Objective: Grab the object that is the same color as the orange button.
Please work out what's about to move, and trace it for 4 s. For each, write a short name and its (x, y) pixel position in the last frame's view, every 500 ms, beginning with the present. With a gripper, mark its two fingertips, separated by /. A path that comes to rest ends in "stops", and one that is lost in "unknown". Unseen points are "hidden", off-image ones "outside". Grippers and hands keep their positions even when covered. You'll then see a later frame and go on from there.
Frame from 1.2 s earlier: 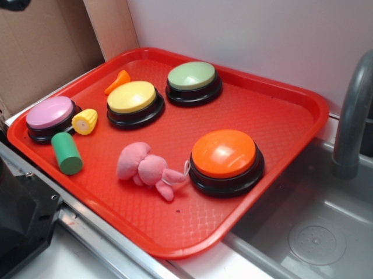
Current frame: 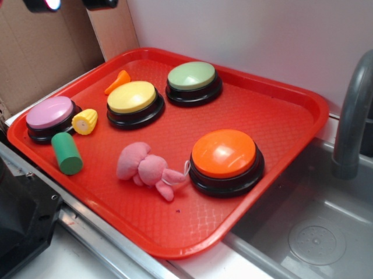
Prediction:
orange toy carrot: (119, 82) (119, 82) (119, 82) (119, 82) (119, 82) (119, 81) (117, 83) (117, 65) (118, 30)
robot's right gripper: (62, 18)/(107, 15) (75, 37)/(117, 32) (96, 64)/(133, 60) (102, 81)/(137, 73) (111, 87)/(139, 81) (118, 86)/(136, 82) (116, 86)/(134, 82) (115, 65)/(133, 61) (123, 32)/(144, 29)

